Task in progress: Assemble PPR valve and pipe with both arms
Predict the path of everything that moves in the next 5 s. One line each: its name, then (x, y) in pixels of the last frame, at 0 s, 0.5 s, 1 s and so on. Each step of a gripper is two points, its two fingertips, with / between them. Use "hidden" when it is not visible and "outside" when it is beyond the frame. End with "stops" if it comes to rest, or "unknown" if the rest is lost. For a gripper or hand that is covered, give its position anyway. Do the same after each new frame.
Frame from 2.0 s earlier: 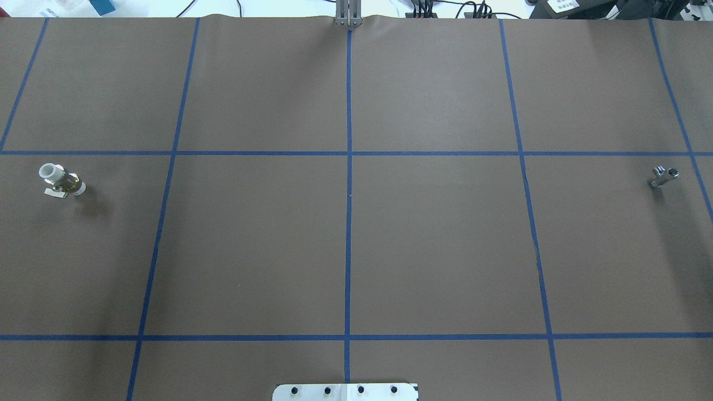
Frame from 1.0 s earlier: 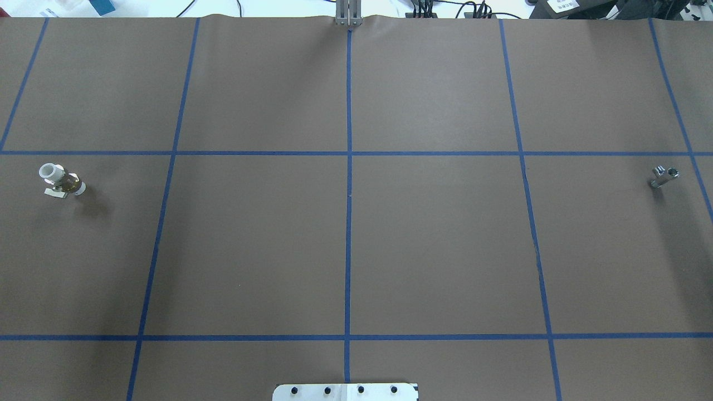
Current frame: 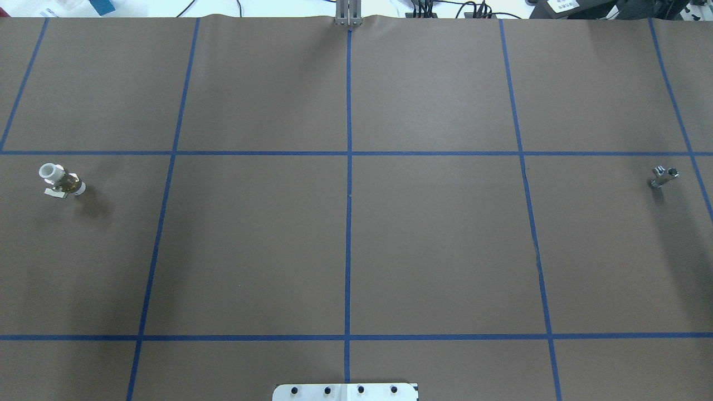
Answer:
white and brass PPR valve: (64, 180) (64, 180) (64, 180) (64, 180) (64, 180) (64, 180) (64, 180) (64, 180) (64, 180) (109, 170) (163, 158)
robot's left gripper: outside outside outside outside (5, 165)/(51, 170) (25, 172)/(67, 178) (29, 172)/(69, 178) (32, 174)/(68, 179) (35, 175)/(67, 179) (46, 174)/(65, 177) (85, 138)/(106, 140)

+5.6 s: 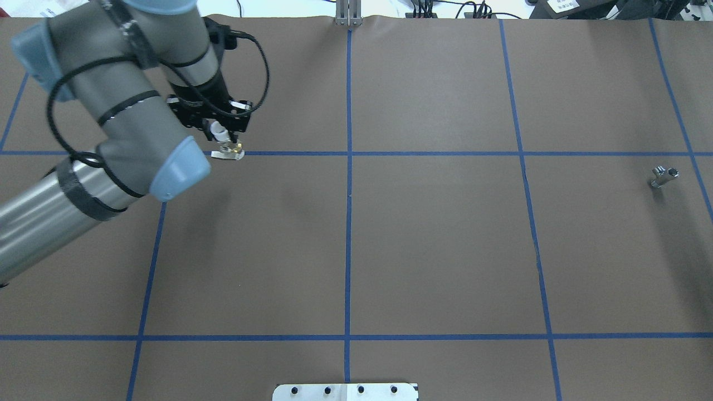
white and brass PPR valve: (226, 144) (263, 144) hidden (351, 162) (351, 171) (350, 175) stops
robot's left gripper: (210, 136)/(231, 138) (295, 138)/(316, 141) (332, 156)/(351, 160) (338, 162)/(357, 167) (337, 167)/(356, 171) (338, 169)/(356, 174) (337, 170)/(358, 175) (334, 163)/(374, 170) (308, 143)/(355, 147) (211, 123)/(262, 130) (189, 120)/(241, 127)
robot's right gripper: outside outside outside outside outside outside outside outside outside (705, 163)/outside (680, 175)/(711, 162)

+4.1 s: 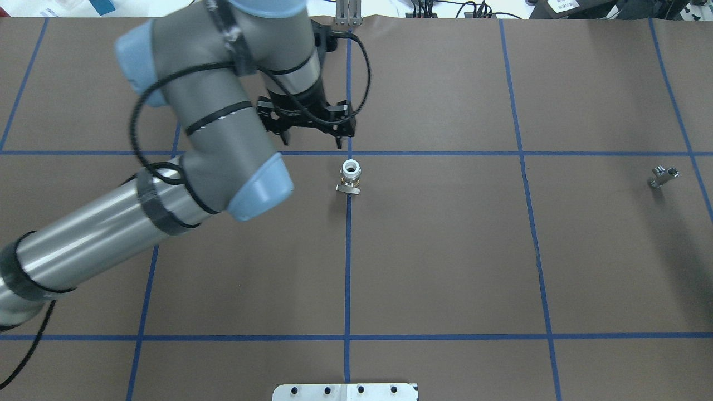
small chrome pipe fitting: (663, 176) (663, 176) (663, 176) (663, 176) (663, 176) (663, 176) (663, 176) (620, 148) (564, 112) (509, 77) hidden
robot's left gripper: (291, 140)/(339, 144) (202, 121)/(254, 129) (188, 120)/(240, 128) (185, 122)/(237, 130) (185, 122)/(237, 130) (186, 122)/(237, 130) (186, 123)/(237, 131) (176, 126)/(228, 134) (82, 110)/(132, 128) outside/(31, 132) outside/(15, 145)
robot's right gripper: outside (700, 166)/outside (675, 175)/(707, 162) (653, 176)/(684, 165) (652, 181)/(680, 170) (654, 184)/(678, 175) (659, 183)/(670, 179) (654, 156)/(664, 152) (583, 84)/(597, 81) (429, 100)/(445, 101) (348, 142)/(363, 143)

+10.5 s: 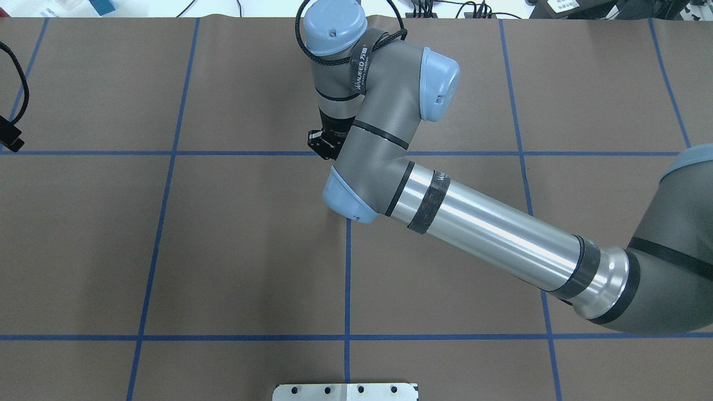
robot's left gripper: outside/(16, 146) outside/(16, 146) outside/(16, 146) outside/(16, 146) outside/(14, 144) outside outside outside outside outside outside
robot's right gripper: (342, 167)/(356, 166) (344, 167)/(358, 167) (342, 168)/(362, 168) (336, 164)/(366, 163) (345, 113)/(395, 117) (498, 91)/(551, 87) (671, 98)/outside outside outside outside outside

